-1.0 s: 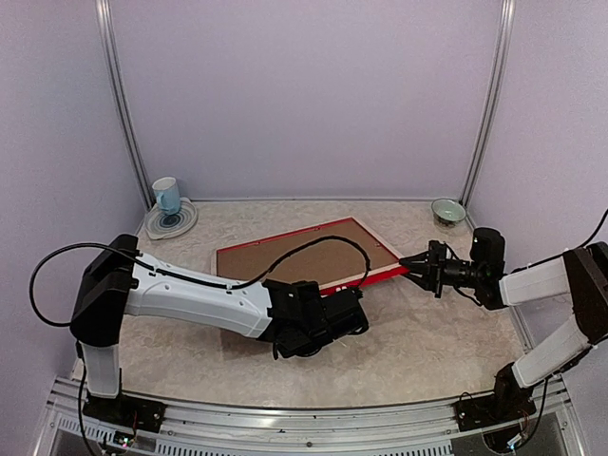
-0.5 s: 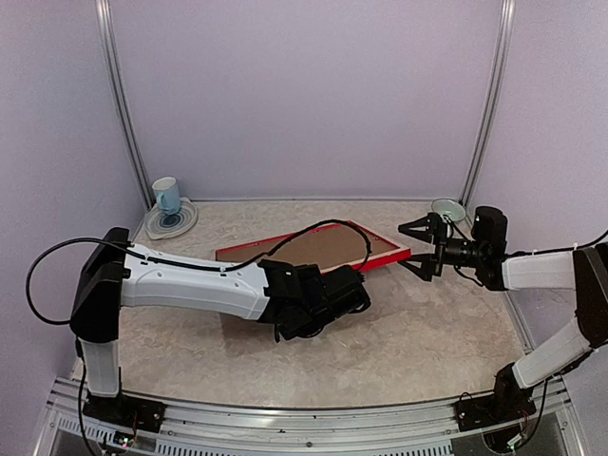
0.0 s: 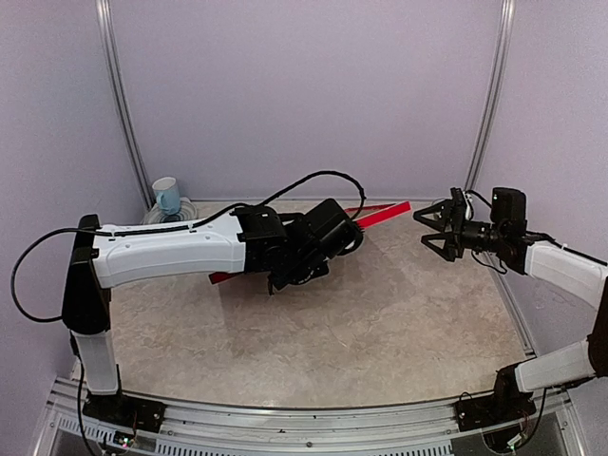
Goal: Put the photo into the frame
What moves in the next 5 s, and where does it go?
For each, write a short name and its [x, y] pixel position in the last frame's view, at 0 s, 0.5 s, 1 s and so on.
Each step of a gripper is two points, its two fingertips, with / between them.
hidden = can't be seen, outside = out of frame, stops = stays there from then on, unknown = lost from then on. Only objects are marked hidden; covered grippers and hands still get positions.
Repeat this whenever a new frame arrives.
red picture frame with cat photo: [299, 237] [307, 220] [296, 210] [282, 200] [271, 196] [272, 215] [275, 234] [291, 244] [308, 253] [315, 264] [322, 275]
robot's left gripper: [306, 239]/[309, 248] [316, 215]/[321, 223] [308, 183]/[316, 189] [291, 161]/[300, 164] [245, 145]/[254, 144] [229, 176]/[236, 173] [232, 201]/[238, 196] [245, 216]/[250, 211] [259, 228]/[263, 223] [266, 238]/[270, 233] [268, 269]/[276, 263]
robot's right gripper: [415, 215]/[423, 239] [416, 223]/[428, 245] [415, 229]/[430, 249] [415, 228]/[429, 248] [415, 227]/[429, 246] [414, 227]/[428, 247] [411, 232]/[425, 252] [397, 243]/[412, 262] [391, 251]/[407, 270] [371, 261]/[386, 279] [371, 260]/[387, 278]

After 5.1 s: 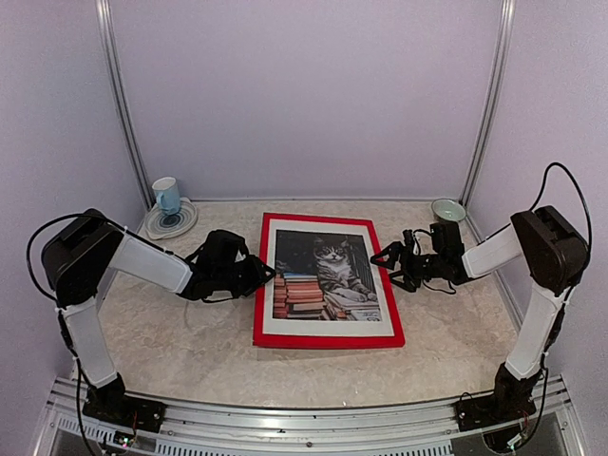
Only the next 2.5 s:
robot's left gripper: [266, 280]/[275, 273] [266, 285]/[279, 277] [257, 283]/[277, 272] [244, 259]/[273, 246] [175, 216]/[209, 200] [115, 226]/[151, 209]
robot's right gripper: [371, 260]/[386, 278] [371, 261]/[386, 278] [371, 261]/[387, 278] [376, 259]/[395, 274] [417, 224]/[447, 227] [468, 201]/[503, 203]

